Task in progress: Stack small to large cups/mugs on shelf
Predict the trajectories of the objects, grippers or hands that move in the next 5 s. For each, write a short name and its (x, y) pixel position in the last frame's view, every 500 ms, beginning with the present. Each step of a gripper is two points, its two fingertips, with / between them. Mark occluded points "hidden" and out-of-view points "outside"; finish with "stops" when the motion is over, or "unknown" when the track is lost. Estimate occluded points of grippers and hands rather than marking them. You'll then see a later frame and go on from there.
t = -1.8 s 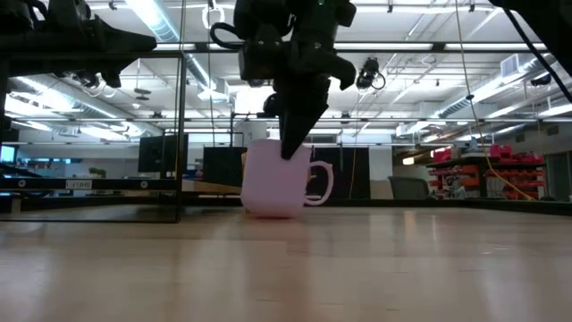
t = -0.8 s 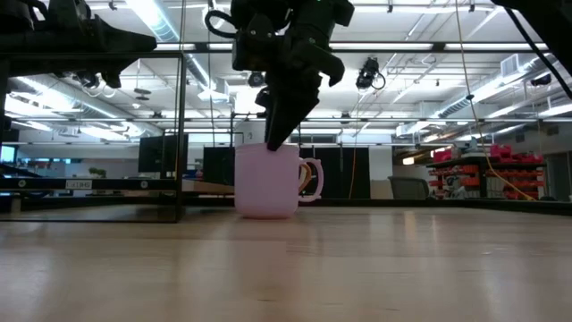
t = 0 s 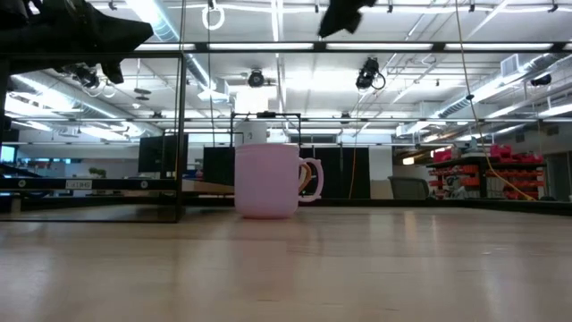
pink mug: (273, 181) (273, 181) (273, 181) (273, 181) (273, 181) (273, 181) (273, 181) (274, 181) (276, 181) (277, 181) (268, 147)
robot's left gripper: (153, 32)/(151, 29) (150, 25)/(149, 21) outside (205, 38)/(205, 36) (230, 77)/(231, 77) (229, 121)/(230, 119) (230, 140)/(234, 137) (232, 150)/(242, 143) (236, 157)/(246, 151) (238, 162)/(247, 156) (244, 163)/(247, 161)
robot's right gripper: (323, 30)/(321, 37) (384, 40)/(382, 47) (398, 75)/(396, 81) (404, 85)/(404, 92) (433, 117)/(434, 124) (448, 136)/(451, 140) stops

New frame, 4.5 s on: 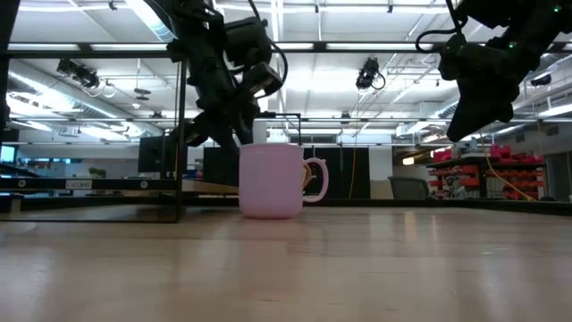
pink mug: (277, 181) (268, 147) (259, 114) (242, 87) (193, 93) (141, 114) (130, 134) (134, 133) (131, 134) (129, 136) (129, 139)
robot's left gripper: (238, 162)/(247, 156) (244, 163)/(247, 161) (265, 114)/(266, 114) (211, 77)/(212, 76) (161, 84)/(161, 84) (118, 101)/(119, 101) (110, 122)/(110, 121) (112, 123)/(112, 123) (108, 123)/(109, 123) stops

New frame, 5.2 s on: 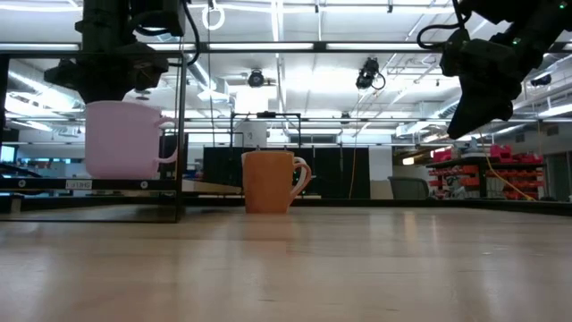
robot's left gripper: (98, 134)/(99, 134) (110, 126)/(113, 126) (108, 127)/(114, 125) (109, 114)/(120, 110) (151, 87)/(163, 77) (215, 84)/(222, 76) (233, 131)/(240, 125) (232, 148)/(237, 144) (234, 147)/(242, 142) (258, 106)/(264, 99) (242, 106)/(250, 103)
robot's right gripper: (451, 136)/(453, 139) (451, 136)/(453, 139) (451, 136)/(453, 139) (451, 135)/(452, 139) (449, 134)/(451, 137) (447, 133)/(449, 137) (448, 134)/(450, 137) (436, 125)/(437, 128) (436, 125)/(437, 128) (437, 125)/(438, 129) (442, 129)/(443, 132)

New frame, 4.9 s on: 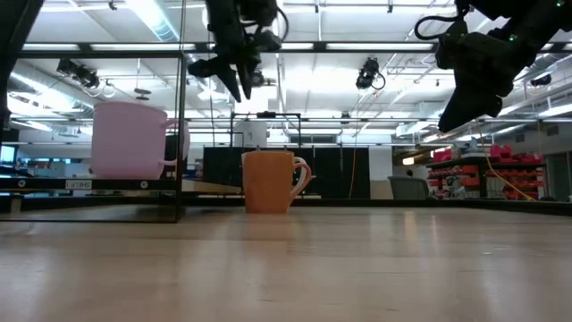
orange mug: (273, 182) (273, 182) (273, 182) (273, 182) (267, 182) (272, 182) (270, 168) (277, 105) (243, 86) (193, 109) (164, 125)
robot's left gripper: (240, 101)/(247, 99) (232, 136)/(239, 136) (242, 142)/(250, 141) (242, 148)/(250, 146) (232, 168)/(240, 167) (243, 170)/(251, 168) (242, 162)/(244, 161) (252, 93)/(253, 92) (230, 77)/(232, 77) (161, 94)/(162, 94) (144, 111)/(145, 110)

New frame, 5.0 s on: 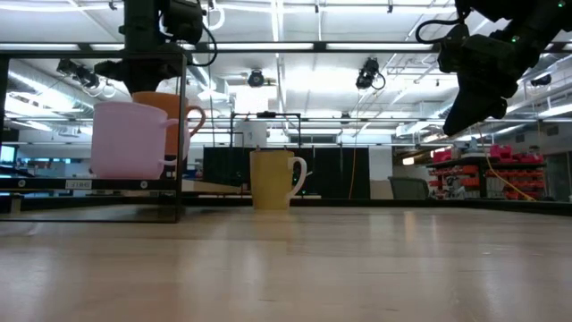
orange mug: (164, 125) (171, 130) (170, 139) (173, 148) stops
robot's left gripper: (144, 111)/(145, 110) (150, 115)/(151, 114) (155, 127)/(156, 127) (157, 137)/(158, 137) (159, 142)/(161, 141) (157, 142)/(160, 141) (154, 139)/(159, 137) (158, 120)/(166, 116) (230, 79)/(235, 73) (249, 93)/(254, 87) (250, 111)/(256, 107)

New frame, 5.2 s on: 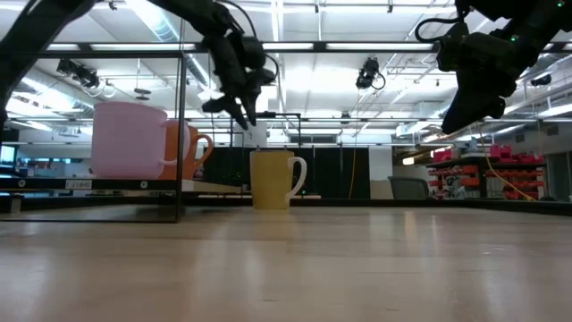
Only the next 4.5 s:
robot's left gripper: (247, 128)/(254, 124) (250, 146)/(257, 144) (251, 152)/(258, 150) (255, 154)/(261, 151) (255, 154)/(262, 152) (252, 160)/(259, 158) (253, 170)/(259, 167) (260, 158)/(267, 155) (257, 161)/(264, 158) (255, 161)/(258, 161)

